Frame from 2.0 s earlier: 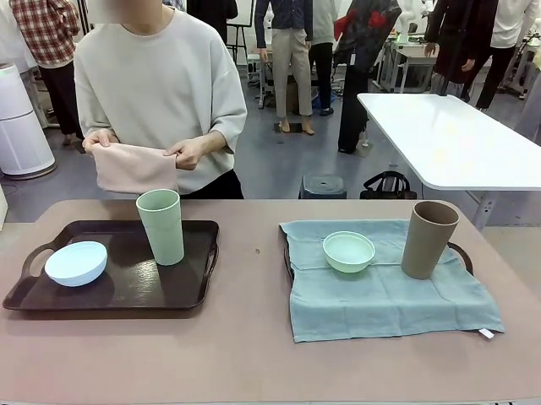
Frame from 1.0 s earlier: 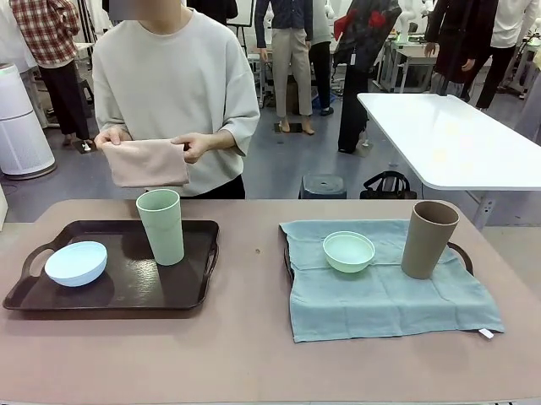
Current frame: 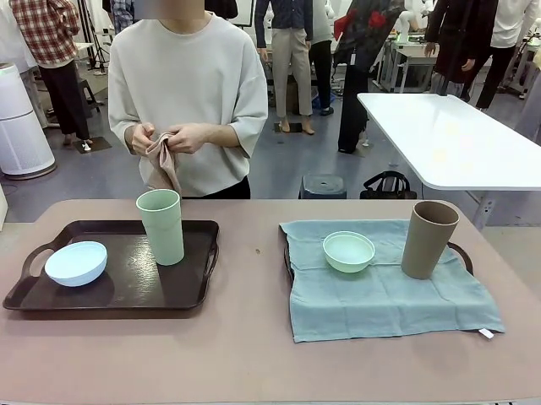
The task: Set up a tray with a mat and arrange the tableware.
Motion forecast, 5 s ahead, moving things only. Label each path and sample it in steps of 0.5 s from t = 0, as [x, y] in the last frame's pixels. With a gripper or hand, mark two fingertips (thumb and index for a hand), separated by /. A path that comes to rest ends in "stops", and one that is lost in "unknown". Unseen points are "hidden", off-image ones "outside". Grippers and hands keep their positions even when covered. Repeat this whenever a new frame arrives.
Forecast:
pink cloth mat: [163, 165] [164, 164] [167, 159] [170, 161] [173, 162] [177, 163] [175, 163] [168, 157] [161, 152] stops
hand on the left: [152, 129]/[153, 147] [159, 133]/[150, 138] [158, 125]/[152, 132] [160, 128]/[155, 135] [162, 130]/[158, 137] [164, 129]/[160, 135] [157, 129]/[152, 135] [130, 116]/[126, 121] [104, 103]/[99, 108] [111, 95]/[109, 99] [149, 98]/[153, 102]
hand on the right: [167, 131]/[167, 142] [163, 132]/[164, 137] [167, 122]/[167, 138] [171, 128]/[169, 139] [175, 131]/[172, 139] [176, 131]/[176, 141] [183, 139]/[182, 147] [195, 152]/[193, 160] [207, 166]/[205, 173] [202, 153]/[199, 162] [176, 113]/[172, 122]
robot's left gripper: outside outside outside outside outside [2, 184]/outside outside [31, 178]/outside [26, 195]/outside [34, 206]/outside [33, 206]/outside
robot's right gripper: outside outside outside [425, 166]/[413, 149] [327, 211]/[304, 212] [319, 218]/[296, 216] [319, 221]/[296, 220] [277, 205]/[263, 217] [225, 204]/[219, 222] [194, 212]/[195, 230] [194, 213]/[195, 230]

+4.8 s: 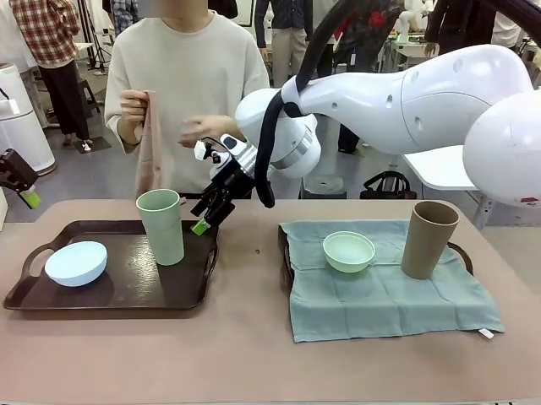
pink cloth mat: [150, 156] [167, 149] [172, 154] [167, 159] [158, 163] [160, 164] [164, 165] [166, 167] [167, 170] [167, 164] [162, 162]
light blue bowl: [76, 263] [76, 263] [76, 263] [76, 263] [76, 263] [76, 263] [76, 263] [79, 263] [84, 263] [83, 262] [73, 246]
tall green cup: [162, 227] [162, 227] [162, 227] [162, 227] [161, 228] [160, 228] [159, 227] [157, 226] [156, 226] [158, 223] [153, 207]
hand on the left: [145, 94]/[148, 99] [156, 103]/[160, 106] [150, 103]/[151, 109] [149, 107]/[144, 113] [156, 113]/[145, 118] [160, 116]/[151, 121] [160, 118]/[154, 124] [148, 119]/[141, 124] [129, 119]/[119, 123] [103, 104]/[98, 109] [84, 98]/[80, 103]
hand on the right: [183, 121]/[180, 135] [166, 100]/[161, 103] [178, 111]/[172, 116] [175, 117]/[170, 123] [161, 117]/[156, 123] [162, 118]/[157, 125] [164, 121]/[158, 129] [178, 124]/[171, 131] [199, 127]/[192, 132] [225, 121]/[218, 126] [237, 120]/[230, 125]
robot's left gripper: [34, 206]/outside [38, 214]/outside [41, 244]/outside [48, 258]/[7, 257] [59, 256]/[19, 253] [67, 260]/[28, 258] [72, 263]/[33, 264] [73, 264]/[48, 267] [64, 266]/[58, 267] [62, 265]/[60, 265] [55, 258]/[53, 259]
robot's right gripper: [196, 214]/[196, 230] [189, 214]/[192, 231] [184, 217]/[188, 235] [178, 215]/[181, 235] [170, 225]/[172, 245] [167, 224]/[168, 244] [166, 227]/[165, 242] [163, 232]/[162, 239] [161, 235]/[161, 237] [163, 230]/[163, 239] [164, 207]/[163, 221]

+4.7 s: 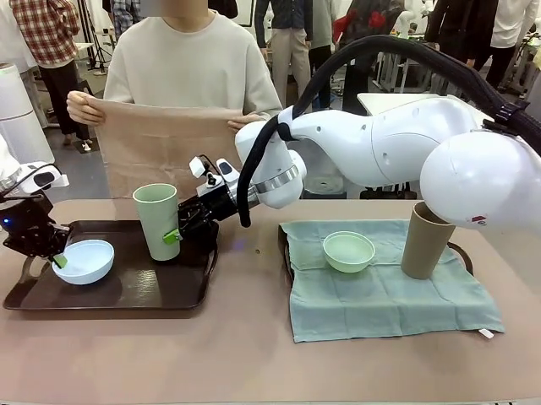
pink cloth mat: [167, 162] [159, 162] [150, 162] [142, 177] [135, 216] [118, 236] [112, 276] [115, 283] stops
light blue bowl: [83, 262] [67, 235] [52, 209] [42, 193] stops
tall green cup: [158, 222] [149, 197] [140, 173] [134, 159] stops
hand on the left: [92, 98]/[90, 103] [78, 98]/[73, 103] [64, 97]/[56, 102] [54, 132]/[49, 138] [49, 221]/[56, 226] [10, 235]/[7, 247] [19, 281]/[0, 283] [36, 249]/[23, 254] [79, 215]/[65, 225] [101, 202]/[93, 209] [120, 189]/[118, 197]
hand on the right: [235, 118]/[228, 123] [238, 121]/[231, 126] [242, 124]/[235, 130] [236, 150]/[228, 158] [216, 210]/[205, 224] [212, 235]/[200, 252] [193, 270]/[197, 301] [206, 235]/[215, 249] [212, 214]/[220, 226] [227, 204]/[232, 209] [244, 196]/[251, 200]
robot's left gripper: [60, 265]/[59, 265] [48, 242]/[47, 243] [25, 202]/[23, 202] [17, 195]/[15, 195] stops
robot's right gripper: [166, 222]/[166, 237] [161, 192]/[160, 207] [151, 166]/[149, 183] [147, 164]/[143, 182] stops

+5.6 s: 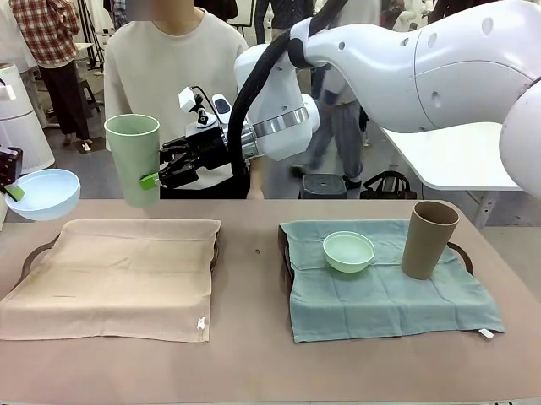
light blue bowl: [42, 195] [46, 212] [52, 227] [62, 233] [71, 239] [75, 243] [78, 250] [82, 253] [86, 254] stops
tall green cup: [135, 160] [145, 171] [155, 193] [156, 207] [157, 221] [158, 229] [160, 232] stops
hand on the right: [249, 199]/[255, 206] [257, 198]/[265, 206] [260, 197]/[268, 205] outside outside outside outside outside outside outside outside
robot's left gripper: [19, 198]/[17, 198] [22, 214]/[20, 214] [29, 230]/[27, 230] [43, 240]/[41, 240] [51, 243]/[50, 243] [52, 243]/[50, 243] [55, 253]/[53, 253] [62, 255]/[61, 255] [81, 250]/[54, 252] [80, 246]/[55, 249] [79, 241]/[47, 245]
robot's right gripper: [146, 165]/[143, 183] [156, 176]/[152, 193] [164, 199]/[160, 214] [165, 218]/[162, 233] [166, 228]/[164, 245] [166, 230]/[165, 247] [169, 235]/[167, 252] [169, 234]/[168, 251] [170, 232]/[169, 252] [168, 231]/[167, 250] [198, 216]/[191, 232]

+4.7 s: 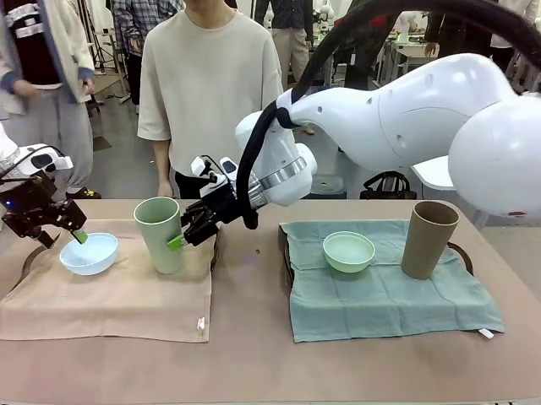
robot's left gripper: [81, 241]/[51, 245] [76, 240]/[44, 244] [61, 208]/[27, 203] [98, 197]/[63, 186] [103, 202]/[66, 192] [104, 202]/[67, 191] [104, 202]/[67, 191] [100, 205]/[64, 195] [69, 244]/[36, 234] [59, 203]/[29, 208] [50, 184]/[25, 200]
robot's right gripper: [175, 227]/[172, 244] [212, 212]/[202, 227] [235, 205]/[212, 216] [293, 188]/[252, 191] [284, 168]/[226, 170] [284, 164]/[229, 165] [284, 165]/[229, 166] [315, 169]/[262, 169] [424, 223]/[364, 220] [539, 179]/[496, 137] outside

